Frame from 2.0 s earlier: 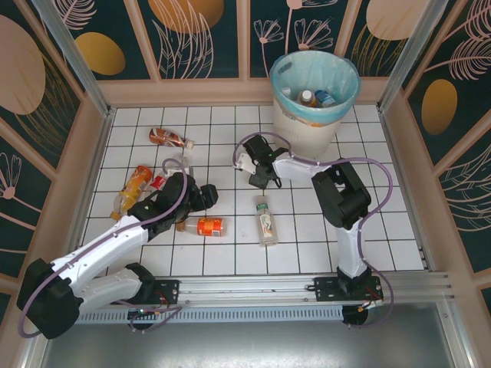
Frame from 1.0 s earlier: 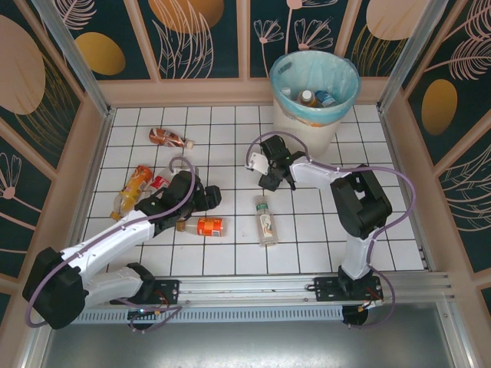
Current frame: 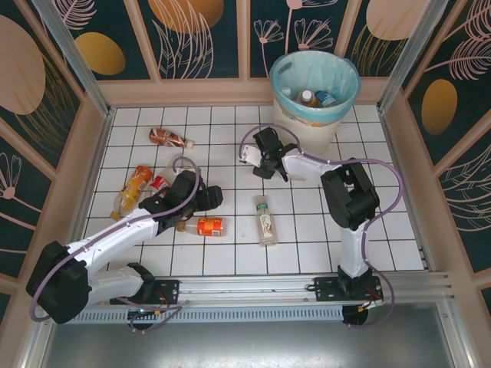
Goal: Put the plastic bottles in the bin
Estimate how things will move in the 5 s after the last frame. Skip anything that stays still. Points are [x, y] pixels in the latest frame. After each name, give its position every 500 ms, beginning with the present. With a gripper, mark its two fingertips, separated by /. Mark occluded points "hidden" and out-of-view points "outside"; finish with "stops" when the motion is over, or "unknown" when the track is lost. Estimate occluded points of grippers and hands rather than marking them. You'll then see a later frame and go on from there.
clear bottle with white cap: [295, 170] hidden [305, 84] hidden hidden hidden hidden [307, 90] stops
robot's left gripper: [197, 196]/[217, 193] [198, 161]/[220, 158] [218, 118]/[240, 118] [255, 65]/[277, 69] [264, 67]/[286, 70] [261, 97]/[282, 102] [257, 99]/[279, 104] [254, 91]/[277, 96] [246, 93]/[270, 98] [212, 138]/[236, 141] [200, 179]/[223, 180]
robot's right gripper: [259, 170]/[263, 161] [248, 145]/[254, 136] [261, 87]/[272, 79] [311, 33]/[325, 31] [300, 42]/[311, 41] [298, 57]/[309, 56] [303, 56]/[319, 55] [302, 58]/[318, 58] [301, 63]/[315, 64] [264, 98]/[281, 96] [256, 175]/[270, 172]

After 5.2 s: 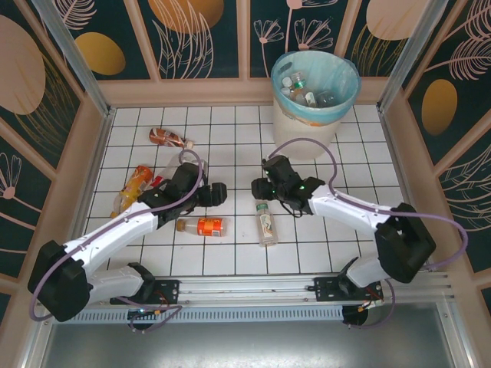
clear bottle with green neck band and white label: [265, 222] [266, 222] [266, 221] [266, 212] [272, 187] [281, 156] [291, 126] [298, 106] [302, 90] hidden hidden
robot's left gripper: [200, 190]/[222, 190] [203, 192]/[225, 191] [200, 192]/[222, 192] [202, 192]/[224, 191] [205, 180]/[226, 179] [214, 155]/[236, 153] [227, 141]/[247, 139] [235, 133]/[255, 130] [240, 126]/[260, 127] [239, 130]/[258, 135] [234, 130]/[254, 135]
robot's right gripper: [256, 186]/[270, 184] [252, 202]/[267, 201] [252, 204]/[262, 204] [253, 191]/[263, 191] [253, 166]/[263, 164] [265, 103]/[278, 100] [283, 78]/[297, 74] [282, 74]/[295, 70] [298, 45]/[313, 43] [304, 36]/[317, 35] [305, 52]/[317, 51]

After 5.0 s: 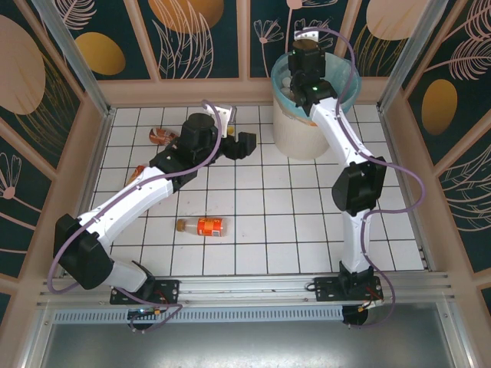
clear bottle with orange label and gold cap: [203, 226] [203, 226] [203, 226] [203, 226] [203, 226] [203, 226] [203, 226] [203, 226] [206, 224] [214, 219] [276, 119]
robot's left gripper: [234, 130]/[254, 135] [232, 129]/[253, 135] [229, 129]/[251, 135] [224, 131]/[247, 135] [185, 162]/[208, 157] [155, 208]/[174, 196] [130, 210]/[149, 194] [127, 214]/[146, 197] [128, 213]/[147, 197] [133, 205]/[153, 191] [183, 150]/[206, 144]
robot's right gripper: [305, 52]/[317, 52] [317, 59]/[332, 61] [309, 76]/[320, 77] [308, 60]/[321, 62] [232, 105]/[245, 100] [192, 182]/[204, 172] [172, 224]/[181, 210] [175, 234]/[182, 219] [184, 233]/[189, 220] [194, 216]/[200, 207] [261, 89]/[274, 84]

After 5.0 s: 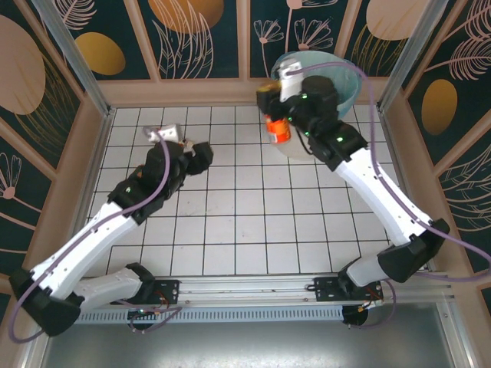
clear bottle with orange label and gold cap: [276, 119] [306, 77] hidden hidden hidden hidden hidden hidden [298, 91] stops
robot's left gripper: [182, 151]/[205, 145] [242, 103]/[262, 102] [258, 109]/[277, 110] [253, 120]/[273, 120] [250, 121]/[270, 121] [251, 123]/[270, 123] [250, 126]/[269, 126] [245, 126]/[265, 127] [232, 132]/[253, 133] [230, 134]/[252, 135] [220, 138]/[242, 138]
robot's right gripper: [260, 90]/[273, 85] [309, 42]/[323, 43] [317, 35]/[330, 35] [318, 43]/[335, 42] [318, 47]/[333, 45] [302, 59]/[320, 57] [306, 67]/[321, 69] [300, 62]/[315, 64] [286, 84]/[307, 84] [291, 87]/[303, 87] [291, 89]/[305, 89]

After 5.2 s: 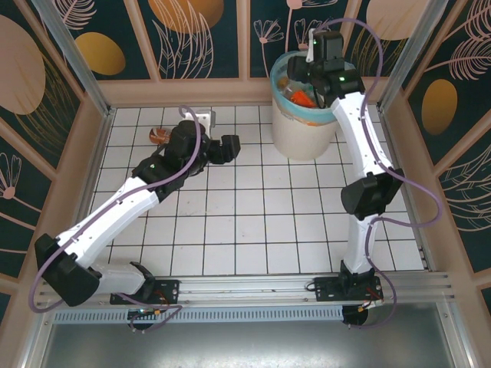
robot's left gripper: [213, 139]/[235, 139] [172, 168]/[194, 162] [144, 190]/[157, 173] [142, 204]/[147, 184] [149, 212]/[151, 193] [149, 210]/[150, 192] [147, 209]/[146, 191] [145, 210]/[143, 193] [144, 206]/[142, 194] stops
robot's right gripper: [293, 66]/[309, 67] [216, 117]/[232, 108] [169, 169]/[181, 158] [176, 174]/[188, 164] stops

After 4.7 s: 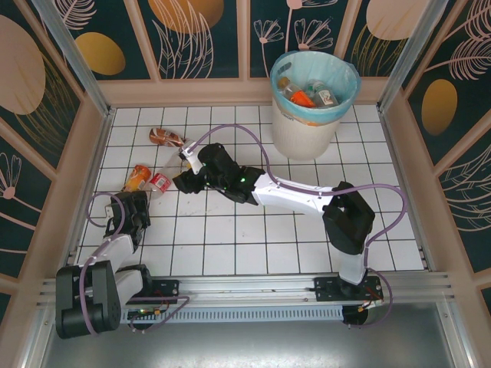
clear bottle with red label and red cap: [163, 179] [162, 176] [158, 173] [168, 169] [201, 171] [239, 172] [278, 168] [277, 165] [276, 163] [275, 162] [259, 135]
robot's left gripper: [143, 211]/[141, 195] [141, 206]/[140, 197] [139, 202]/[138, 196] [143, 199]/[143, 194] [148, 198]/[149, 194] [139, 193]/[147, 182] [138, 192]/[152, 179] [142, 193]/[157, 181] [142, 189]/[158, 178] [142, 188]/[159, 177] [140, 174]/[156, 163]
robot's right gripper: [176, 177]/[187, 167] [176, 178]/[187, 168] [176, 178]/[187, 167] [180, 181]/[191, 170] [190, 194]/[193, 173] [205, 150]/[218, 133] [253, 166]/[272, 161] [278, 169]/[297, 165] [277, 167]/[294, 162] [271, 177]/[288, 171] [260, 172]/[274, 166]

